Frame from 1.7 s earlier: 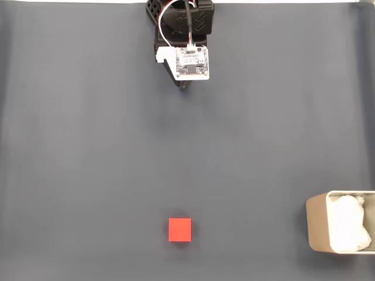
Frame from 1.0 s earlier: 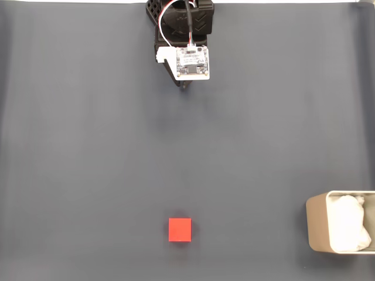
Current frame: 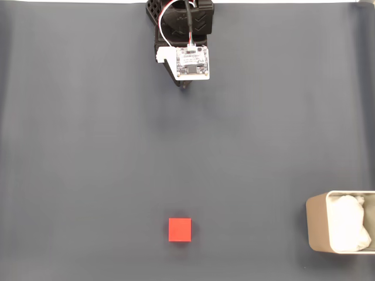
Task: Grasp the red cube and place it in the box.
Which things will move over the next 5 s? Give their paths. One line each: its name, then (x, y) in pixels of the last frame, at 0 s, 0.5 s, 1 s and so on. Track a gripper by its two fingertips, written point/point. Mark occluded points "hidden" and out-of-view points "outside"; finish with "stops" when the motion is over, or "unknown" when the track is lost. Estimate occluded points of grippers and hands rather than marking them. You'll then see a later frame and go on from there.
black robot gripper: (179, 86)/(184, 88) (179, 86)/(184, 88) (179, 88)/(184, 90) (180, 96)/(186, 98) (183, 117)/(190, 118) (185, 133)/(192, 134) (181, 164)/(189, 166) (179, 189)/(187, 191) (178, 204)/(187, 206) (174, 206)/(190, 208) (171, 213)/(204, 214)

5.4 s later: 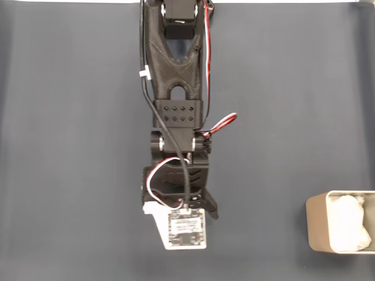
red cube: hidden hidden (180, 229) hidden hidden hidden hidden hidden hidden hidden (210, 231)
black robot gripper: (168, 218)/(216, 218) (162, 219)/(213, 221) (157, 221)/(211, 224) (160, 231)/(213, 231) (165, 231)/(217, 229) (167, 231)/(220, 228) (167, 230)/(219, 228) (169, 229)/(217, 226) (171, 229)/(205, 228) (175, 230)/(198, 229) (196, 233)/(223, 229)

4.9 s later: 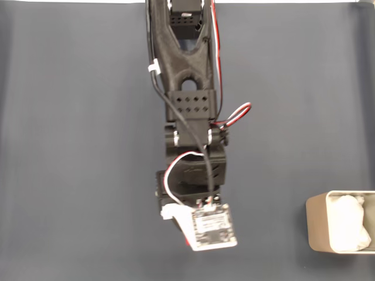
red cube: (197, 231) (259, 229) (316, 214) (355, 201) (366, 209) (365, 213) (364, 214) (365, 216) (365, 217) (354, 217) (337, 218)
black robot gripper: (185, 233)/(211, 230) (242, 233)/(271, 223) (297, 222)/(328, 204) (338, 212)/(367, 190) (349, 220)/(374, 198) (349, 224)/(374, 203) (348, 224)/(374, 204) (349, 226)/(374, 206) (349, 227)/(374, 206) (349, 227)/(374, 201) (349, 227)/(374, 192)

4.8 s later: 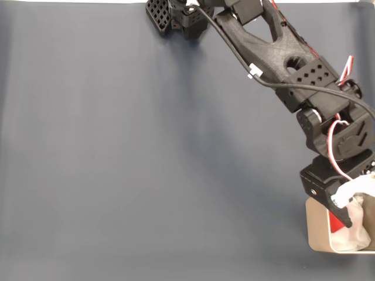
black robot gripper: (349, 227)/(374, 192) (342, 229)/(366, 198) (316, 237)/(334, 218) (289, 244)/(301, 239) (224, 206)/(234, 206) (177, 144)/(185, 145) (176, 108)/(182, 110) (175, 91)/(181, 94) (176, 89)/(182, 92) (176, 88)/(183, 90) (176, 86)/(183, 88)

